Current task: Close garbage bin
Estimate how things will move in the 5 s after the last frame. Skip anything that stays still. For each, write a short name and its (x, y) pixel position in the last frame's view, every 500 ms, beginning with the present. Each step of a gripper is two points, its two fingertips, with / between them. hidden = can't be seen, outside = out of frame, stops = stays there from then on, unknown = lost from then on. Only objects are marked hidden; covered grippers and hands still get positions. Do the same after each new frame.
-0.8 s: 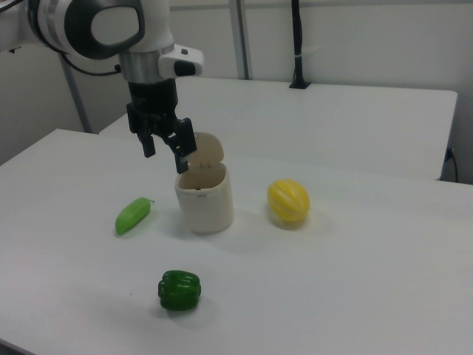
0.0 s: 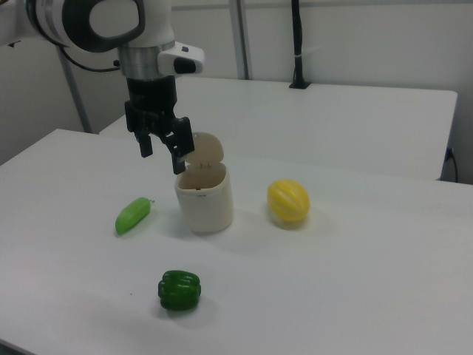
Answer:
beige garbage bin lid: (200, 149) (200, 149) (200, 149) (200, 149) (200, 149) (200, 149) (200, 152) (201, 162) (201, 171) (202, 176) (202, 175)
gripper: (180, 171)/(151, 157) (176, 170)/(146, 154) (176, 171)/(147, 153) (173, 159)/(167, 156) (187, 128)/(187, 128) (201, 117)/(201, 117) (198, 136)/(197, 136) (197, 159)/(197, 159) (199, 181)/(199, 181) (200, 184)/(200, 184) (189, 171)/(186, 170)

